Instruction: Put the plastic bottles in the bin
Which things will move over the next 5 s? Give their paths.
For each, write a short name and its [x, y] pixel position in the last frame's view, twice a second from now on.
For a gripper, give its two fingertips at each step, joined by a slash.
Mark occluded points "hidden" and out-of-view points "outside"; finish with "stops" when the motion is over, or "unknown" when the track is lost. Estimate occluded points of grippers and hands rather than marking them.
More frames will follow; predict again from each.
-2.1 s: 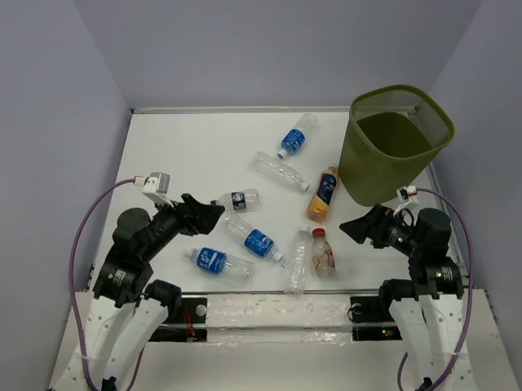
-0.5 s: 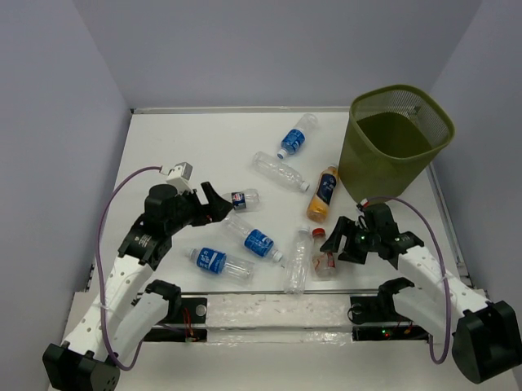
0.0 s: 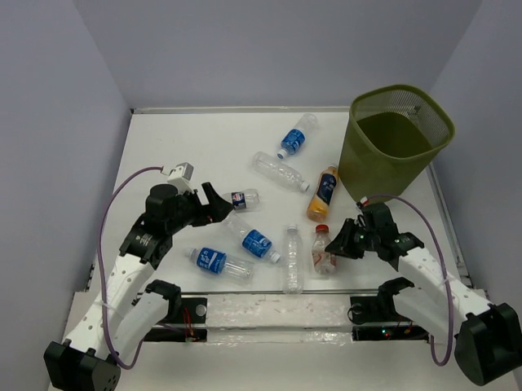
red-capped bottle: [324, 251] [337, 207] [379, 103] [400, 109] hidden hidden hidden hidden hidden hidden hidden
clear unlabelled bottle: [293, 260] [296, 260] [301, 255] [307, 246] [310, 240] [312, 237] [319, 235] [325, 240] [326, 251] [324, 256] [338, 214]
robot's left gripper: [210, 209]/[232, 206] [213, 209]/[234, 206] [226, 214]/[246, 215] [216, 208]/[239, 208] [211, 217]/[234, 212] [214, 217]/[238, 211] [214, 216]/[237, 210] [214, 216]/[238, 210] [214, 214]/[238, 208] stops
robot's right gripper: [325, 251]/[328, 252] [339, 207]/[342, 208] [390, 103]/[395, 104] [393, 100]/[425, 108] [296, 244]/[317, 230] [295, 243]/[317, 229] [293, 232]/[316, 217] [298, 237]/[318, 218] [301, 242]/[322, 225] [303, 251]/[320, 238] [302, 228]/[318, 218]

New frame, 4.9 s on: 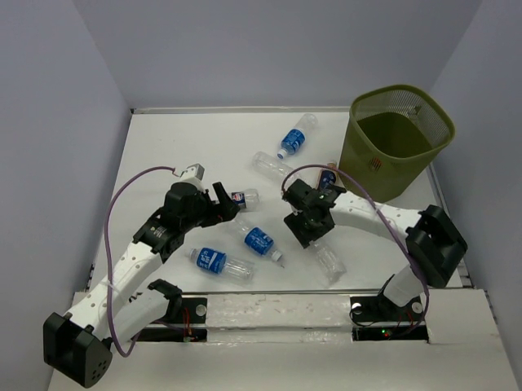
clear unlabelled bottle: [323, 253] [377, 108] [415, 104] [384, 148] [380, 153] stops
blue-label water bottle: [254, 236] [254, 236] [254, 236] [254, 236] [249, 236] [247, 233] [234, 208] [208, 187] [165, 166] [149, 162] [155, 156]
blue-label water bottle: [221, 263] [221, 263] [221, 263] [221, 263] [221, 263] [221, 263] [221, 263] [221, 263] [220, 264] [220, 259] [260, 213]
small black-capped Pepsi bottle: [237, 200] [237, 200] [237, 200] [237, 200] [237, 200] [238, 189] stops
robot's left gripper: [216, 212]/[239, 207] [217, 213]/[240, 208] [224, 219]/[247, 213] [226, 227]/[251, 221] [226, 229]/[250, 222] [230, 226]/[249, 219] [221, 209]/[239, 203] [195, 183]/[207, 178] [160, 170]/[173, 162] [140, 167]/[153, 159] [144, 165]/[157, 158]
robot's right gripper: [305, 245]/[319, 235] [365, 94]/[389, 95] [422, 84]/[444, 92] [372, 92]/[404, 97] [281, 198]/[303, 186] [283, 219]/[302, 205] [274, 238]/[292, 222] [254, 255]/[271, 234] [227, 260]/[242, 237] [212, 267]/[225, 246] [232, 230]/[245, 215]

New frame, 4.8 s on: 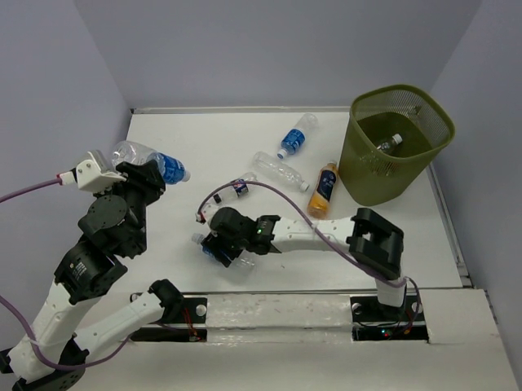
blue-label water bottle: [150, 163] [164, 141] [226, 118] [304, 99] [372, 111] [396, 147] [402, 155] stops
blue-label water bottle: [223, 253] [331, 136] [364, 135] [376, 150] [373, 158] stops
robot's left gripper: [143, 167]/[156, 159] [151, 146]/[165, 140] [224, 122]/[238, 119] [288, 89]/[301, 86] [378, 87]/[392, 86] [367, 99]/[399, 101] [222, 134]/[255, 133] [211, 183]/[239, 189] [219, 182]/[243, 190] [222, 182]/[246, 189] [224, 197]/[241, 201]
robot's right gripper: [218, 256]/[229, 240] [313, 133]/[335, 129] [396, 94]/[424, 103] [413, 101]/[429, 106] [410, 136]/[410, 136] [394, 147]/[412, 145] [316, 171]/[332, 167] [305, 186]/[332, 189] [309, 193]/[335, 198] [309, 197]/[333, 203] [312, 201]/[328, 207]

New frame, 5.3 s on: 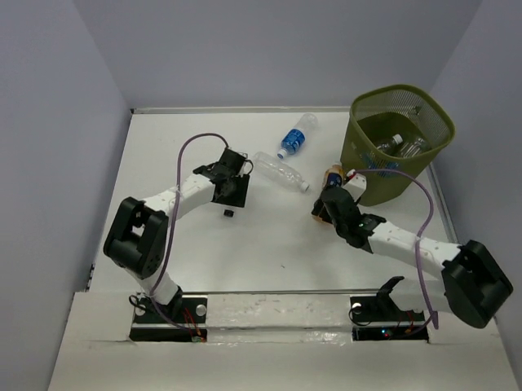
orange drink bottle: [329, 194] [312, 182] [385, 95] [383, 122] [381, 150] [381, 150] [382, 150] [384, 150] stops
small black-capped Pepsi bottle: [232, 189] [229, 175] [229, 169] [242, 160] [255, 150] [320, 122] [384, 100] [402, 116] [409, 141] [412, 149] [412, 149]
robot's left gripper: [225, 202]/[241, 205] [221, 188]/[238, 190] [221, 183]/[239, 185] [226, 182]/[243, 185] [249, 165]/[265, 169] [325, 108]/[341, 114] [388, 99]/[403, 103] [391, 110]/[414, 114] [269, 114]/[297, 105] [239, 173]/[257, 157] [252, 170]/[268, 154]
robot's right gripper: [317, 202]/[333, 208] [305, 199]/[323, 200] [363, 123]/[387, 127] [394, 115]/[418, 123] [384, 115]/[415, 123] [367, 168]/[384, 164] [375, 195]/[375, 195] [371, 206]/[371, 206] [366, 201]/[366, 201] [349, 194]/[354, 193] [332, 189]/[339, 187]

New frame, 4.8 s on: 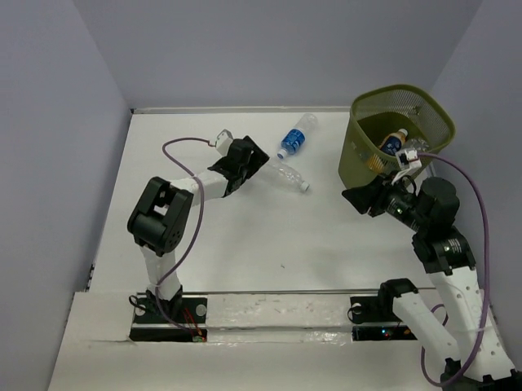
clear unlabelled bottle: [280, 171] [282, 166] [270, 169] [259, 208] [247, 206] [244, 201] [252, 189] [261, 177] [303, 135] [359, 96] [389, 112]
blue-label water bottle: [297, 136] [297, 136] [297, 136] [295, 136] [293, 139] [305, 142] [339, 141] [372, 140] stops
robot's left gripper: [248, 171]/[265, 155] [256, 165]/[271, 150] [250, 163]/[260, 153] [234, 197]/[246, 187] [216, 193]/[228, 185] [209, 191]/[222, 183] [213, 188]/[226, 181] [228, 168]/[242, 163] [264, 116]/[283, 111] [328, 70]/[352, 65] [360, 93]/[394, 92]
robot's right gripper: [341, 191]/[348, 189] [306, 196]/[314, 193] [289, 162]/[311, 161] [278, 131]/[304, 135] [289, 136]/[312, 141] [275, 151]/[289, 151] [408, 62]/[431, 69] [382, 103]/[414, 111] [429, 115]/[429, 115] [437, 173]/[437, 173] [424, 189]/[424, 189]

